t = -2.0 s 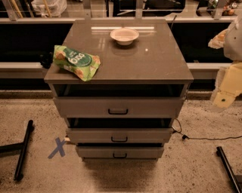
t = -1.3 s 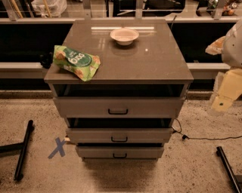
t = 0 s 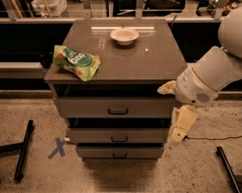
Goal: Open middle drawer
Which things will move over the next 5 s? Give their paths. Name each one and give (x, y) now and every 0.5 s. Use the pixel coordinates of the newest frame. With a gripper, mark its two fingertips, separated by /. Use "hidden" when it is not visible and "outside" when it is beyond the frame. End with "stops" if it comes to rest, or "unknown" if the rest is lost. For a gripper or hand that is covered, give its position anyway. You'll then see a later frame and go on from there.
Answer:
robot gripper: (158, 91)/(174, 143) (162, 108)/(172, 155) (164, 127)/(171, 169) (161, 128)/(169, 169) (154, 129)/(163, 167) (152, 130)/(161, 167) (151, 131)/(160, 167) (150, 129)/(159, 164) (149, 126)/(157, 161) (147, 125)/(155, 158) (144, 126)/(150, 155)

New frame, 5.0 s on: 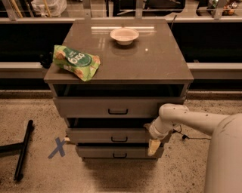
grey drawer with black handle: (119, 131) (119, 132) (119, 137) (119, 140) (119, 139) (119, 139) (119, 139) (119, 139) (119, 139) (119, 143) (119, 149)
robot gripper: (144, 126)/(150, 155) (143, 129)/(145, 150) (144, 137)/(145, 150) (144, 142)/(145, 151) (144, 141)/(145, 150) (144, 138)/(147, 153) (144, 128)/(151, 162) (144, 130)/(152, 166) (144, 138)/(151, 170) (144, 147)/(148, 166) (145, 156)/(147, 169)

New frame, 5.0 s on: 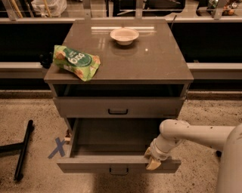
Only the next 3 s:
grey drawer with black handle: (119, 149) (119, 149) (119, 150) (119, 152) (119, 154) stops
robot gripper: (145, 156)/(147, 169) (146, 157)/(148, 168) (146, 158)/(148, 169) (147, 163)/(149, 175) (147, 164)/(150, 180) (147, 164)/(151, 184) (147, 164)/(153, 188)

